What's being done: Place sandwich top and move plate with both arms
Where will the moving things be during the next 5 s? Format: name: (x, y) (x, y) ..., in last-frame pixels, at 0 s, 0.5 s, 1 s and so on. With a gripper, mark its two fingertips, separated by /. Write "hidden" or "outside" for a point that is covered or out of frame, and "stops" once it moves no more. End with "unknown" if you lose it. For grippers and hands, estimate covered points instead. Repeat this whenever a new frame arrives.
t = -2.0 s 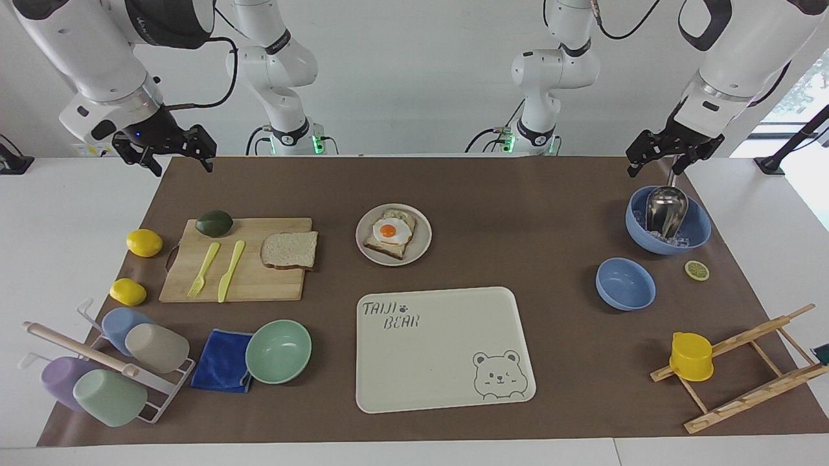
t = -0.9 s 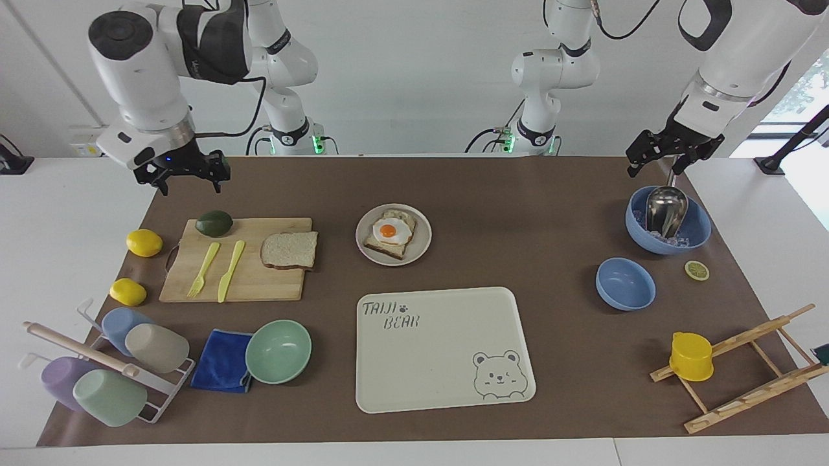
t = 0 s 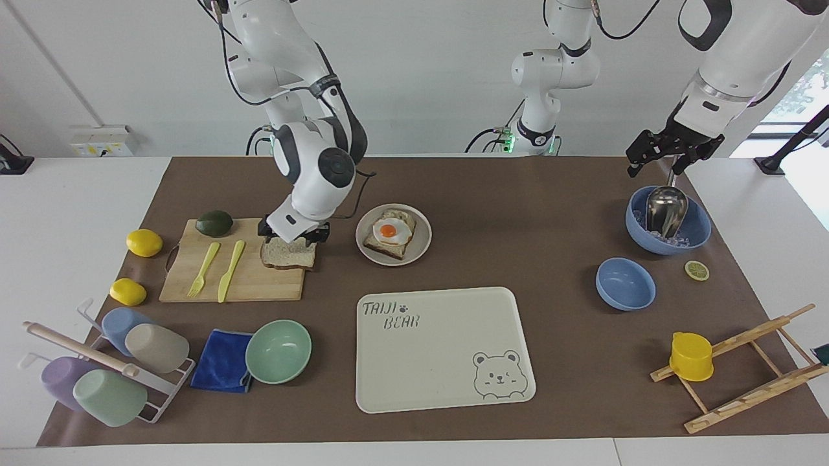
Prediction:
plain bread slice: (289, 250) (289, 250) (289, 250) (287, 251) (286, 248) (303, 228) (334, 216) (371, 225) (381, 228) stops
robot's right gripper: (280, 241)/(315, 247) (286, 248)/(320, 253) (285, 247)/(318, 252) (288, 247)/(314, 251) (298, 246)/(303, 247) (317, 216)/(320, 217) (345, 206)/(348, 207) (377, 213)/(380, 214) (389, 218)/(393, 218) (392, 221)/(400, 221) (394, 217)/(421, 215)

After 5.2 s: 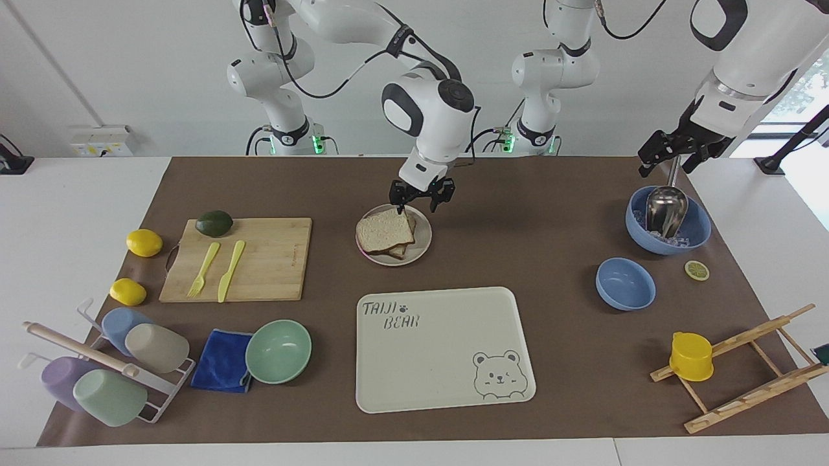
plain bread slice: (385, 230) (385, 230) (385, 230) (385, 230) (385, 230) (385, 230) (385, 230) (385, 231) (386, 232) (392, 236) (409, 258)
round beige plate: (394, 234) (394, 234) (394, 234) (394, 234) (394, 234) (394, 234) (394, 234) (394, 235) (395, 236) (401, 240) (416, 260)
bread slice with fried egg: (390, 234) (390, 234) (390, 234) (390, 234) (390, 234) (390, 234) (390, 234) (390, 235) (391, 236) (397, 240) (414, 261)
robot's left gripper: (646, 173)/(687, 169) (634, 183)/(673, 178) (547, 209)/(580, 212) (461, 232)/(492, 237) (436, 234)/(466, 239) (426, 232)/(453, 237) (425, 231)/(441, 234) (424, 233)/(436, 235) (429, 234)/(430, 234) (432, 235)/(433, 235) (460, 250)/(461, 250)
robot's right gripper: (399, 212)/(429, 210) (313, 194)/(357, 192) (229, 160)/(277, 160) (188, 164)/(236, 167) (196, 175)/(242, 176) (194, 168)/(240, 170) (189, 168)/(234, 170) (187, 168)/(233, 171) (173, 165)/(219, 169) stops

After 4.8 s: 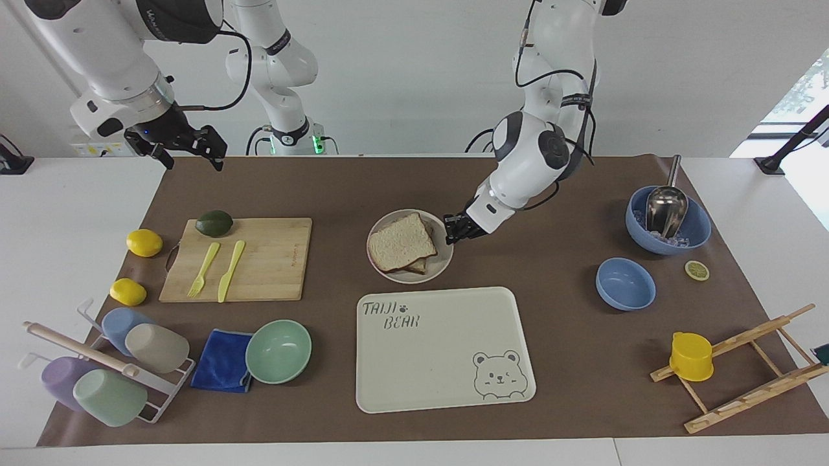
plain bread slice: (402, 243) (420, 283) (422, 318) (424, 333) stops
round beige plate: (409, 246) (426, 284) (429, 318) (431, 333) stops
bread slice with fried egg: (407, 247) (425, 286) (428, 319) (430, 334) stops
robot's left gripper: (449, 241)/(450, 241) (469, 279)/(470, 279) (470, 315)/(471, 315) (470, 320)/(471, 320) (474, 322)/(476, 321) (493, 321)/(520, 315) (565, 280)/(596, 271) (608, 244)/(642, 234) (633, 181)/(671, 175) (615, 158)/(653, 156) (621, 164)/(663, 161)

